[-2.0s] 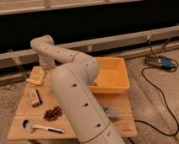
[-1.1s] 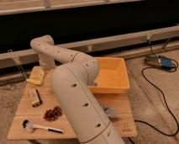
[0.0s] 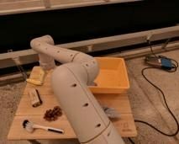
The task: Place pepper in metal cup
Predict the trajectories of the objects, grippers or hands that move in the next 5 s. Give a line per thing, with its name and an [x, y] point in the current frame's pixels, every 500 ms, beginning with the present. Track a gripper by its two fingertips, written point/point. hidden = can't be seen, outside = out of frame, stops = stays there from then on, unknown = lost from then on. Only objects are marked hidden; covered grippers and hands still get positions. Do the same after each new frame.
orange plastic bin: [100, 75] [100, 75] [100, 75] [100, 75] [103, 75] [105, 75] [106, 75] stops
robot's right gripper: [42, 83]/[56, 73] [44, 82]/[58, 73] [52, 81]/[66, 72] [54, 77]/[69, 70] [57, 75]/[72, 68] [63, 75]/[78, 69] [58, 76]/[74, 70] [58, 76]/[73, 71] [65, 80]/[79, 75] stops

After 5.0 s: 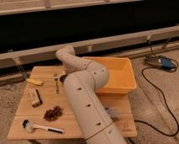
green pepper: hidden hidden hidden hidden [71, 69] [67, 67] [65, 69] [64, 71] [64, 72] [62, 74] [57, 77]
robot's right gripper: [65, 80]/[79, 75] [68, 80]/[76, 76] [72, 77]/[73, 77] [71, 74]/[71, 73] [67, 62]/[68, 61] [62, 59]/[63, 59] [59, 63]/[60, 62] [56, 66]/[63, 63] [53, 69]/[67, 61] stops

